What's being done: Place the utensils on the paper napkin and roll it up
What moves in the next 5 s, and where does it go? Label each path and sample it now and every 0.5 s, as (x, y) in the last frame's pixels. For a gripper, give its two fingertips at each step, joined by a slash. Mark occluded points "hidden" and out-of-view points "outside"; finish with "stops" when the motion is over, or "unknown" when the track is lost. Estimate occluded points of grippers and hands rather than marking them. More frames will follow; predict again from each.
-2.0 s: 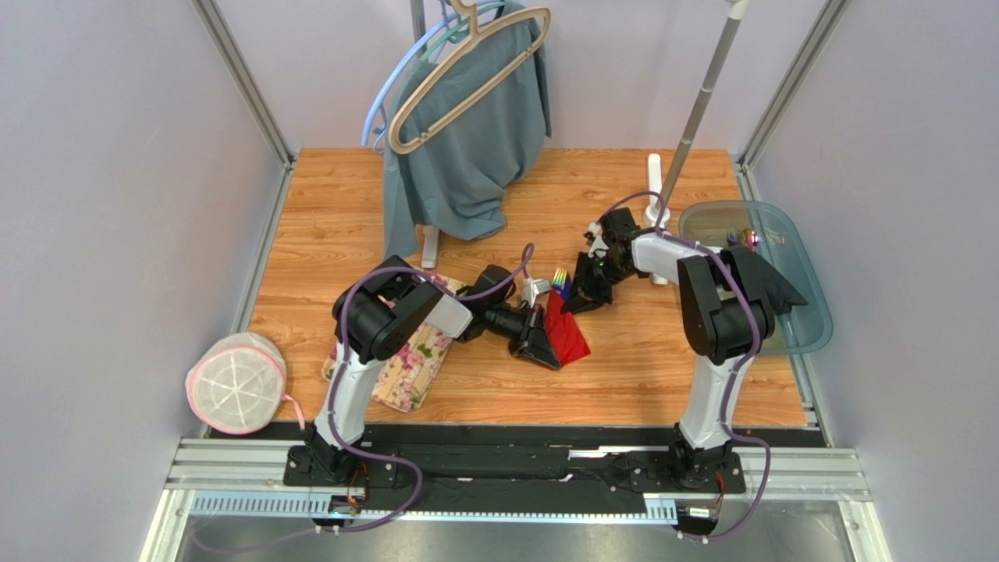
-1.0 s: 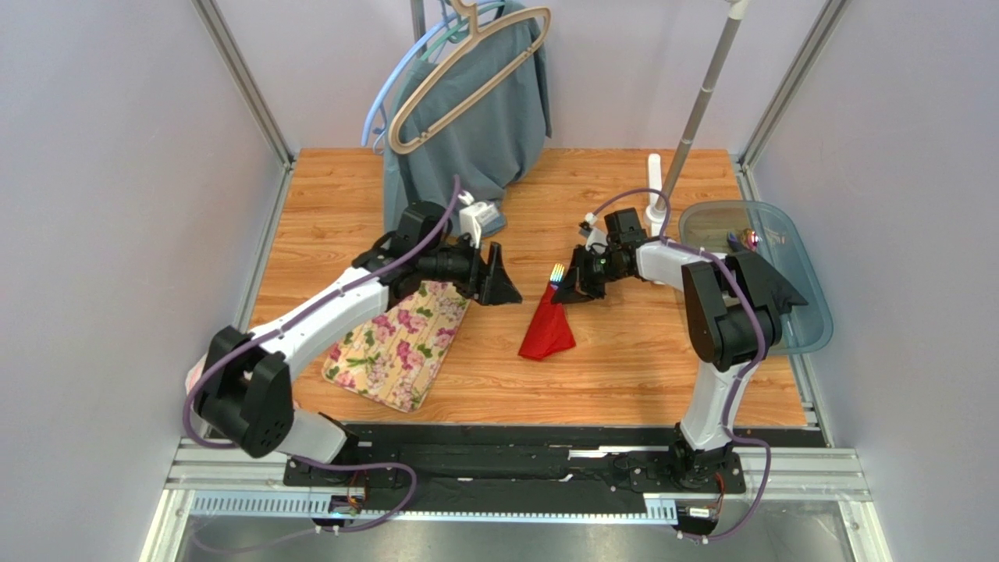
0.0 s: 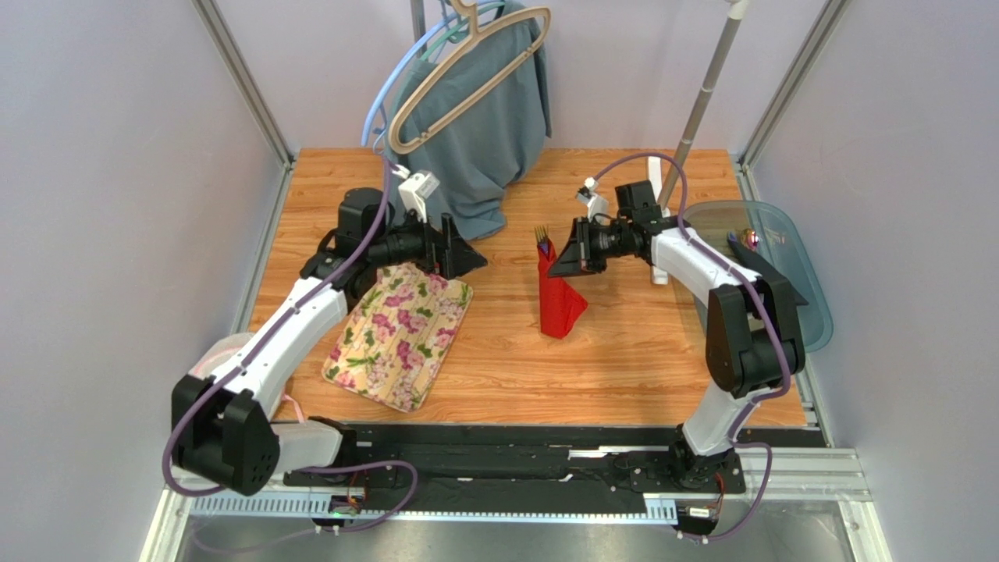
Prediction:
red napkin roll with utensils: (556, 292) (546, 284) (530, 302) (523, 320) (520, 330) (519, 333) (520, 332) (517, 311) (510, 275) (510, 263) (509, 264)
robot's left gripper: (460, 249)/(485, 259) (452, 250)/(471, 273) (484, 286)/(490, 321) (508, 300)/(505, 333) (514, 308)/(509, 340) (515, 317)/(513, 331) (515, 325)/(515, 326) (514, 319)/(514, 320) (504, 251)/(505, 251) (504, 243)/(504, 243) (507, 243)/(508, 244)
robot's right gripper: (548, 274)/(548, 274) (540, 264)/(540, 264) (524, 283)/(524, 283) (512, 310)/(512, 310) (508, 319)/(508, 319) (509, 321)/(509, 321) (512, 320)/(512, 320) (521, 313)/(525, 283) (542, 292)/(552, 273) (510, 278)/(525, 255) (498, 279)/(510, 257)

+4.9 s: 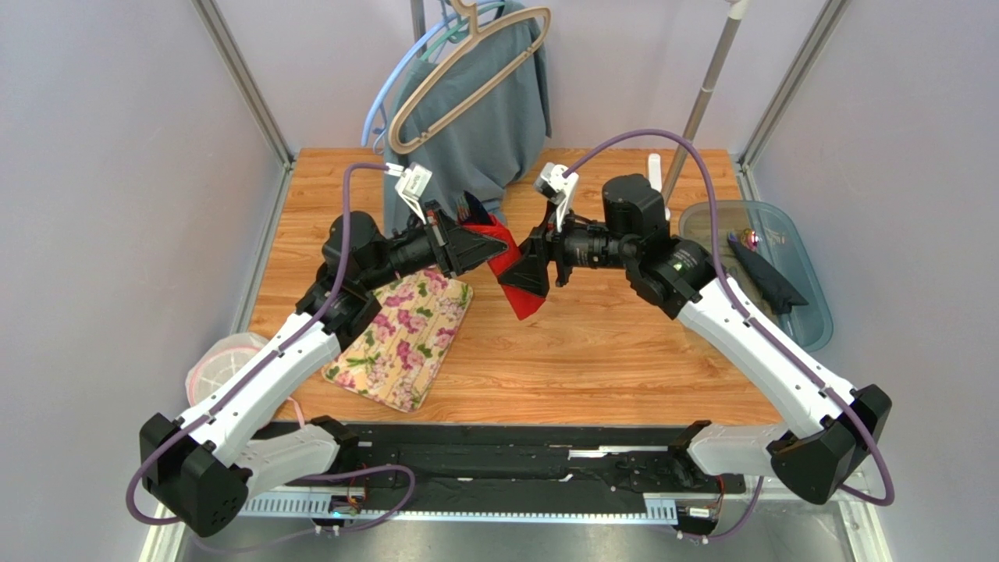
robot's left gripper: (506, 242)/(506, 243) (511, 250)/(511, 250) (509, 248)/(510, 258) (508, 254)/(510, 263) (514, 257)/(514, 258) (518, 259)/(518, 259) (519, 257)/(519, 257) (519, 256)/(519, 256) (521, 254)/(521, 254) (519, 248)/(519, 248) (516, 243)/(516, 243)
robot's right gripper: (499, 278)/(512, 256) (497, 291)/(499, 282) (494, 290)/(494, 289) (494, 284)/(494, 283) (497, 284)/(497, 282) (500, 284)/(500, 283) (503, 292)/(505, 280) (515, 285)/(519, 274) (514, 283)/(516, 277) (511, 275)/(513, 273) (511, 270)/(511, 269)

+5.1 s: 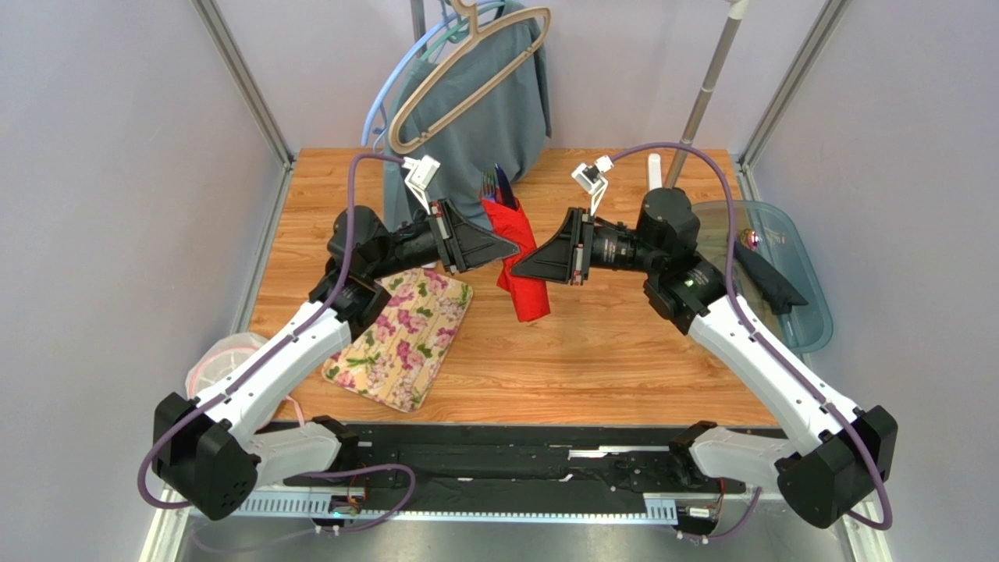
red napkin roll with utensils: (517, 248) (571, 242) (697, 246) (744, 258) (719, 280) (710, 290) (710, 293) (712, 296) (715, 298) stops
robot's left gripper: (516, 244)/(516, 244) (507, 249)/(514, 257) (515, 303)/(520, 322) (514, 308)/(519, 328) (517, 310)/(522, 329) (517, 310)/(523, 328) (518, 310)/(524, 328) (519, 310)/(524, 327) (519, 311)/(524, 328) (516, 311)/(524, 329) (488, 302)/(505, 314)
robot's right gripper: (511, 269)/(511, 269) (566, 259)/(567, 259) (717, 260)/(718, 260) (739, 273)/(740, 273) (717, 291)/(718, 291) (706, 302)/(707, 302) (706, 306)/(707, 307) (707, 306)/(713, 310) (709, 304)/(722, 311) (714, 292)/(740, 302) (706, 266)/(737, 270)

